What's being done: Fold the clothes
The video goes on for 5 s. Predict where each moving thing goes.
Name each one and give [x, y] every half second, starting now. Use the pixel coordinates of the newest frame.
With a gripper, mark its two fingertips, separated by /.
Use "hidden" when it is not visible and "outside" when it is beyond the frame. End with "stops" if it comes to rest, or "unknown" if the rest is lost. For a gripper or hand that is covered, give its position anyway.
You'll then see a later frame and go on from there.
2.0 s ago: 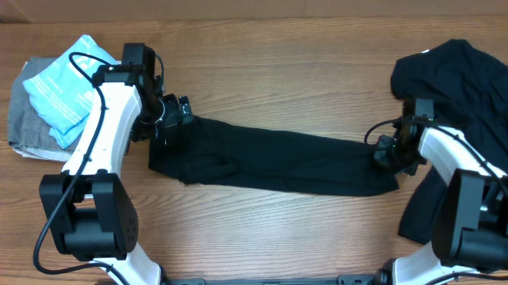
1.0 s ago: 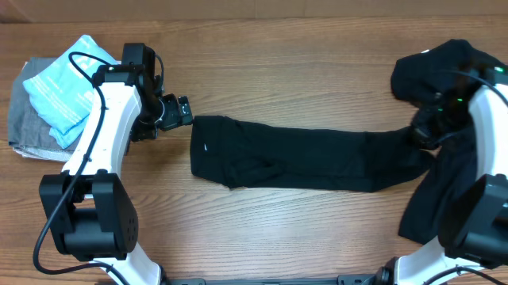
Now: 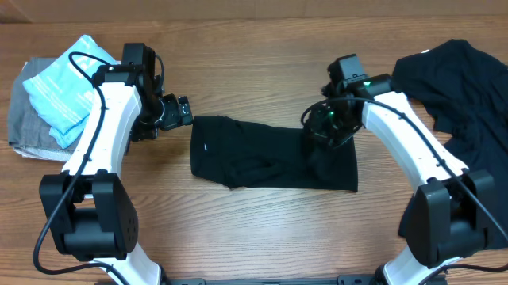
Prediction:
robot's right gripper: [309, 139]/[310, 139] [299, 139]/[304, 140] [279, 137]/[303, 144] [317, 150]/[317, 150] [319, 155]/[319, 155] [310, 170]/[311, 170] [281, 177]/[284, 178] [281, 146]/[286, 147] [288, 138]/[293, 139] [280, 143]/[285, 144] [271, 147]/[279, 149]

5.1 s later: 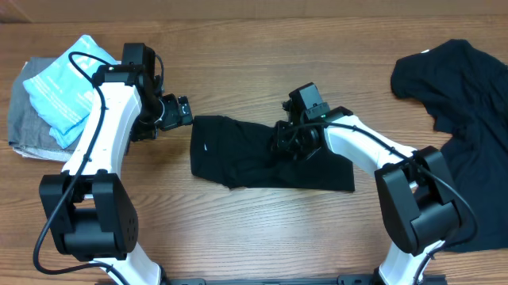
robot's right gripper: [268, 148]/[279, 149] [284, 142]/[286, 142] [284, 168]/[284, 168] [272, 182]/[273, 182] [269, 142]/[272, 143] [274, 149]/[279, 150] [274, 133]/[286, 135] [357, 129]/[378, 138] [348, 151]/[365, 158] [340, 159]/[355, 164] [340, 160]/[353, 165]

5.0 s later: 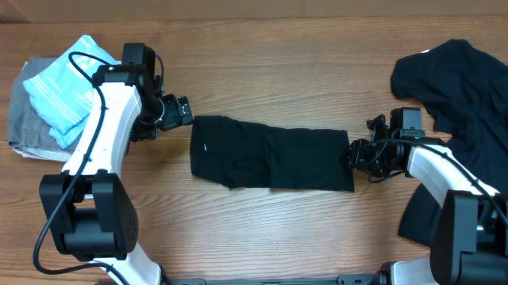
black garment with small white logo: [270, 155] [270, 155] [270, 155] [292, 152] [315, 149] [337, 146] [321, 146] [312, 147] [310, 150] stops
robot's right gripper: [340, 160]/[353, 165] [341, 160]/[353, 164] [342, 162]/[351, 165] [351, 161]/[351, 161] [405, 132]/[406, 132] [382, 123]/[383, 123] [337, 129]/[338, 129] [307, 125]/[308, 125] [261, 141]/[288, 140] [300, 134]/[300, 134] [296, 174]/[297, 174]

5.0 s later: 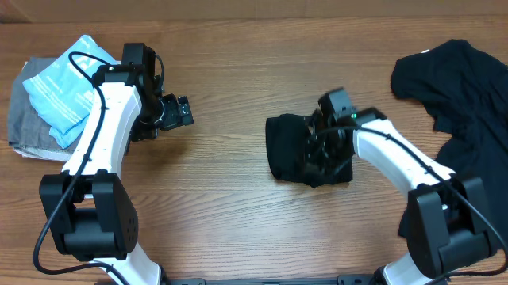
black garment with small white logo: [309, 150] [309, 150] [309, 150] [308, 150] [308, 150] [308, 150] [308, 150] [308, 150] [308, 150] [313, 157] [319, 165]
robot's left gripper: [152, 135]/[188, 122] [152, 135]/[188, 122] [152, 135]/[188, 122] [152, 135]/[188, 122] [152, 135]/[188, 122] [152, 134]/[188, 122] [184, 122]/[218, 112] [278, 83]/[289, 87] [277, 93]/[281, 94] [276, 124]/[279, 125] [266, 151]/[280, 155]
robot's right gripper: [296, 170]/[297, 170] [298, 180]/[300, 181] [290, 117]/[292, 118] [273, 133]/[277, 134] [291, 101]/[306, 107] [373, 71]/[402, 93] [383, 71]/[411, 94] stops

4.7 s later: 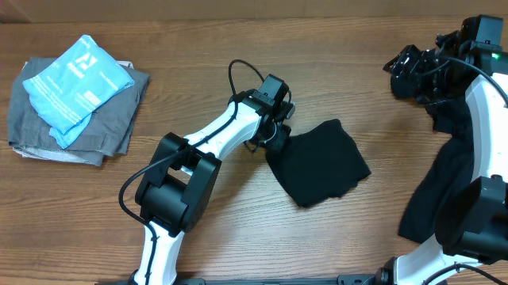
black garment with small white logo: [317, 162] [321, 167] [321, 167] [316, 164] [292, 147] [268, 131] [250, 122] [244, 123] stops
robot's left gripper: [275, 146]/[279, 147] [259, 134]/[287, 140] [275, 134]/[306, 146] [281, 156]/[295, 162] [286, 154]/[286, 155] [252, 111]/[252, 112] [227, 117]/[228, 117] [189, 121]/[225, 124] [230, 109]/[262, 116] [243, 130]/[267, 138] [241, 147]/[266, 156]

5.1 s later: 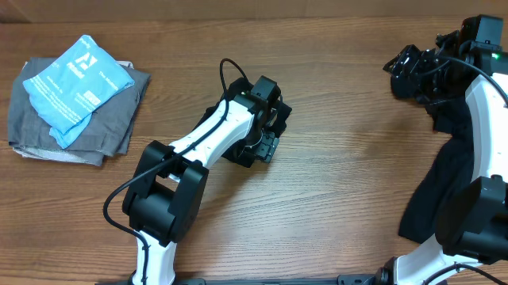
black garment with small white logo: [243, 123] [243, 123] [243, 123] [243, 123] [243, 122] [243, 120] [244, 114] [240, 106] [202, 76] [134, 57] [120, 48]
robot's left gripper: [241, 146]/[267, 156] [241, 147]/[264, 156] [242, 148]/[263, 156] [241, 149]/[259, 156] [246, 151]/[247, 151] [245, 154]/[247, 154] [246, 125]/[248, 126] [232, 104]/[234, 104] [193, 67]/[195, 67] [119, 48]/[121, 47] [95, 51]/[96, 49]

